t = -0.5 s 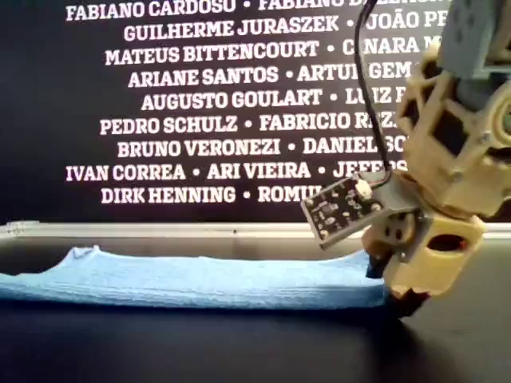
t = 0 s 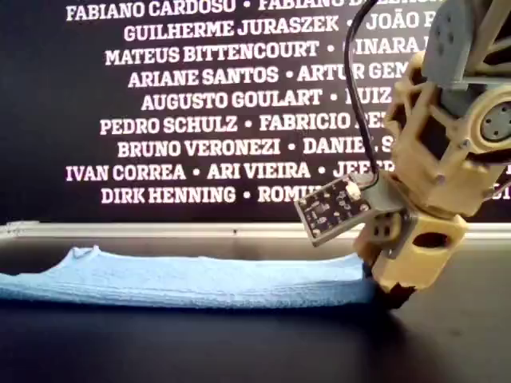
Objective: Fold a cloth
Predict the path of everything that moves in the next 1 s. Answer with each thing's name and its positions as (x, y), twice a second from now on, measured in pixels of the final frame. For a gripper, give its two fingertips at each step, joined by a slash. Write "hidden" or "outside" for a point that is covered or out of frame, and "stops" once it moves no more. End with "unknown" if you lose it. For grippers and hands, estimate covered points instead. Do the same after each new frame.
light blue cloth: (198, 282) (190, 279) (169, 266)
robot gripper: (366, 278)/(386, 310) (341, 278)/(348, 286) (231, 175)/(239, 181)

